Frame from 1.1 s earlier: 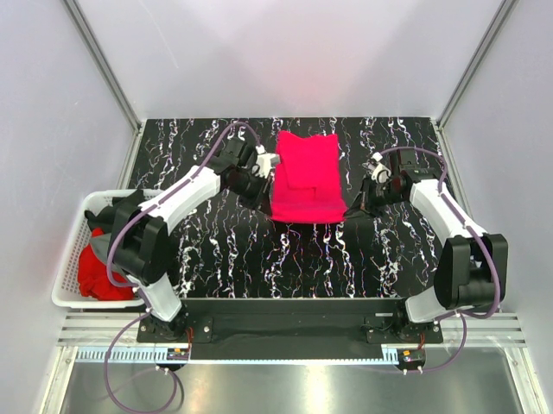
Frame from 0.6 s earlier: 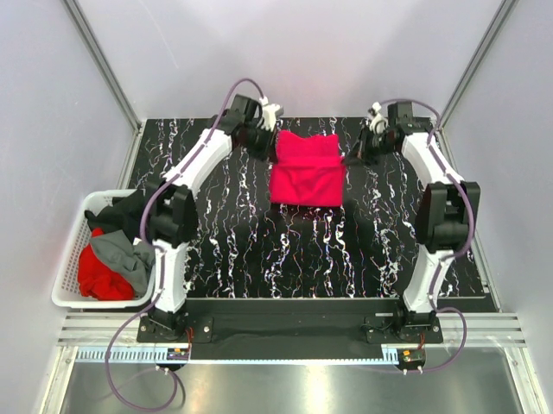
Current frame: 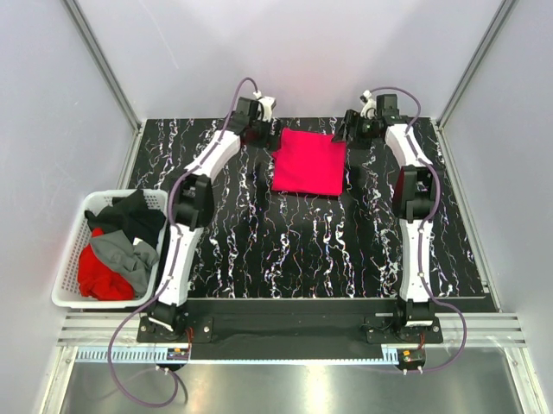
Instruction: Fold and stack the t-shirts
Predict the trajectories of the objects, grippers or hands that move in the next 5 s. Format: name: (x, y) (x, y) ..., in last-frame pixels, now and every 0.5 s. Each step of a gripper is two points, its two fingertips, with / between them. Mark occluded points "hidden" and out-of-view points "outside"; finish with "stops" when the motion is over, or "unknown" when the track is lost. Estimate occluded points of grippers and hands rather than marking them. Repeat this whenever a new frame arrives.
crimson t-shirt: (308, 162) (308, 162) (308, 162) (322, 163) (345, 164) (380, 157) (396, 143) (404, 137) (407, 137) (410, 138) (413, 139)
left gripper: (274, 150)/(280, 141) (260, 149)/(270, 145) (257, 168)/(266, 166) (256, 168)/(267, 167) (256, 167)/(266, 167) (253, 173)/(264, 175) (255, 174)/(265, 177) (260, 175)/(271, 177) (261, 176)/(271, 178) (262, 176)/(272, 178) (255, 172)/(264, 173)
right gripper: (332, 141)/(345, 145) (342, 143)/(356, 148) (333, 153)/(346, 160) (341, 157)/(353, 161) (366, 160)/(371, 161) (400, 151)/(403, 152) (416, 141)/(419, 143) (422, 136)/(425, 137) (423, 138)/(427, 140) (423, 131)/(432, 133) (369, 135)/(379, 139)

